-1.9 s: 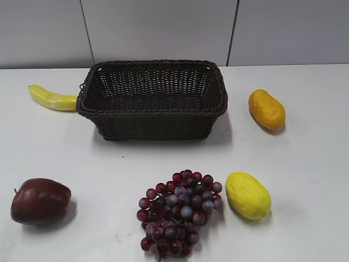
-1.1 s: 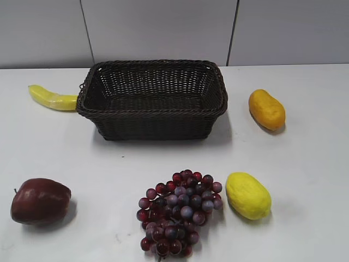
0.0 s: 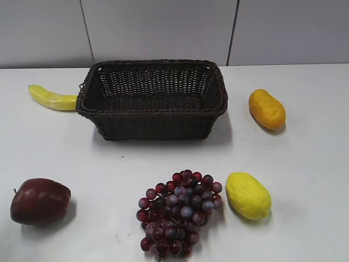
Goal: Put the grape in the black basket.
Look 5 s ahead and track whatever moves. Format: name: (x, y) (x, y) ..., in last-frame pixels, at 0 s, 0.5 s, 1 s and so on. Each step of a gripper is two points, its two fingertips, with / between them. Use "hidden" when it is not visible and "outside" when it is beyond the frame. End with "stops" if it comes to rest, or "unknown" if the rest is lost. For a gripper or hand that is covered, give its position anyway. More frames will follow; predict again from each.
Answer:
bunch of purple grapes: (177, 212) (177, 212) (177, 212) (177, 212) (177, 212) (177, 212) (174, 213) (173, 213) (171, 209) (170, 181) (160, 122)
robot's left gripper: outside outside/(14, 128) (71, 138)/(94, 161) (133, 134)/(161, 155) (173, 161)/(206, 189) (179, 186)/(213, 215) (178, 203)/(208, 231) (177, 208)/(199, 230) (179, 211)/(193, 225) (175, 163)/(187, 173) (160, 103)/(172, 112)

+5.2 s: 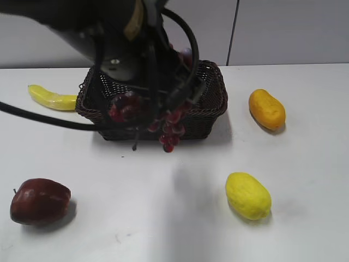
bunch of purple grapes: (155, 100) (145, 22) (140, 54) (136, 87) (134, 99) stops
robot's left gripper: (148, 74)/(160, 83) outside (123, 22)/(132, 27) (122, 89)/(137, 97) (104, 29)/(134, 45) outside outside outside outside stops

